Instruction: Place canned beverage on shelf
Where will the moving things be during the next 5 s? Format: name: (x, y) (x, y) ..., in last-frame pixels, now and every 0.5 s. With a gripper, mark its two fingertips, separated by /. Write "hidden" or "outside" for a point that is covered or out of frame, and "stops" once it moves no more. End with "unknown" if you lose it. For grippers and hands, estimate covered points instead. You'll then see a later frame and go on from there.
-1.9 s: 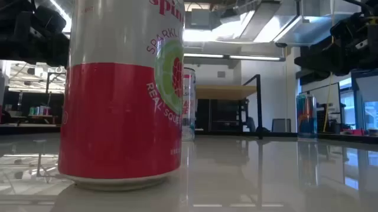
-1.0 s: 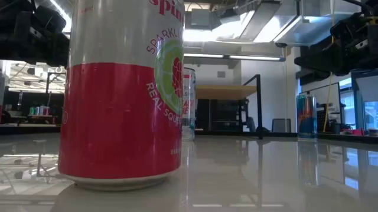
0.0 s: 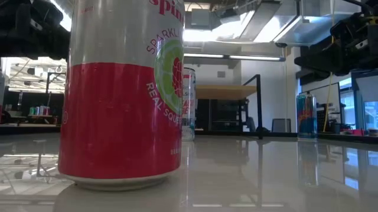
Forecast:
robot's left gripper: (102, 46)/(101, 46) (104, 25)/(103, 25) (137, 5)/(137, 5) outside (194, 12)/(197, 6) (199, 18)/(207, 7) (194, 27)/(203, 14) (188, 59)/(202, 49) (184, 71)/(198, 59) (180, 79)/(192, 69) (179, 87)/(190, 79)
robot's right gripper: (294, 63)/(294, 63) (293, 55)/(293, 55) (292, 50)/(292, 50) (292, 50)/(292, 50) (290, 53)/(290, 53) (292, 56)/(289, 60) stops

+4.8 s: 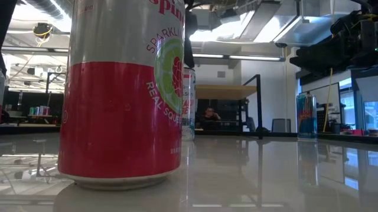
white Celsius can: (181, 104) (181, 104) (182, 104) (183, 57) hidden hidden hidden hidden hidden hidden hidden
robot's left gripper: (180, 82)/(192, 73) (181, 90)/(193, 83) (185, 88)/(190, 85) (188, 48)/(193, 39) (166, 16)/(171, 8) (153, 35)/(156, 30) (149, 42)/(151, 37) (144, 59)/(146, 54) (147, 60)/(149, 56) (147, 62)/(150, 57) (150, 44)/(153, 39)
robot's right gripper: (295, 55)/(289, 62) (295, 55)/(289, 62) (295, 55)/(289, 62) (295, 55)/(289, 62) (294, 55)/(289, 62) (292, 50)/(288, 56) stops

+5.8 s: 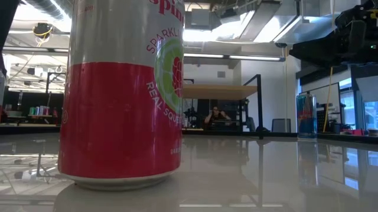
robot's left gripper: (155, 20)/(156, 4) outside outside outside outside outside outside outside outside outside (20, 29)/(2, 9)
robot's right gripper: (292, 48)/(288, 53) (292, 48)/(289, 53) (292, 47)/(288, 54) (292, 44)/(289, 52) (293, 47)/(289, 56) (294, 46)/(289, 55) (294, 48)/(289, 57) (294, 48)/(289, 57) (294, 49)/(289, 58) (294, 49)/(289, 58) (294, 52)/(289, 62)

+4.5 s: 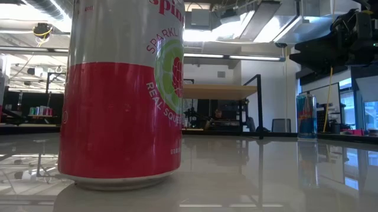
white Celsius can: hidden (2, 50) (29, 68) (56, 72) (70, 71) (58, 72) (55, 80) (53, 84) (57, 85) (57, 85) hidden
robot's left gripper: outside (20, 29)/(2, 9) (54, 54)/(41, 41) (78, 57)/(69, 44) (89, 55)/(78, 42) (80, 56)/(69, 42) (81, 57)/(67, 39) (84, 55)/(59, 42) (80, 69)/(49, 61) (83, 65)/(70, 55) outside
robot's right gripper: (294, 49)/(289, 58) (294, 52)/(289, 62) (294, 54)/(289, 63) stops

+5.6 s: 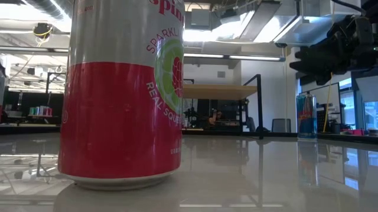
robot's left gripper: (129, 24)/(138, 16) (133, 43)/(142, 39) (136, 50)/(143, 46) (135, 50)/(143, 46) (133, 47)/(143, 43) (126, 14)/(134, 3) (110, 10)/outside (130, 41)/(127, 27) (123, 82)/(117, 75) (120, 87)/(113, 80) (120, 88)/(113, 81)
robot's right gripper: (294, 58)/(289, 67) (294, 60)/(289, 69) (294, 60)/(289, 69) (294, 60)/(289, 69) (294, 61)/(289, 70) (294, 61)/(289, 69) (294, 59)/(289, 68) (292, 44)/(290, 53) (285, 44)/(291, 46) (289, 66)/(299, 64) (294, 86)/(307, 84)

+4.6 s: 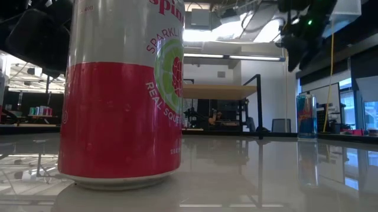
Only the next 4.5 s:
blue Red Bull can: (307, 117) (307, 117) (307, 117) (306, 117) (305, 117) (303, 112) (301, 94) (277, 74) (246, 81) (220, 105)
robot's right gripper: (290, 72)/(301, 70) (296, 89)/(309, 86) (297, 98)/(309, 94) (298, 99)/(310, 95) (297, 107)/(308, 103) (299, 106)/(305, 103) (297, 78)/(302, 79) (279, 56)/(278, 62) (241, 55)/(239, 61) (220, 86)/(219, 87)

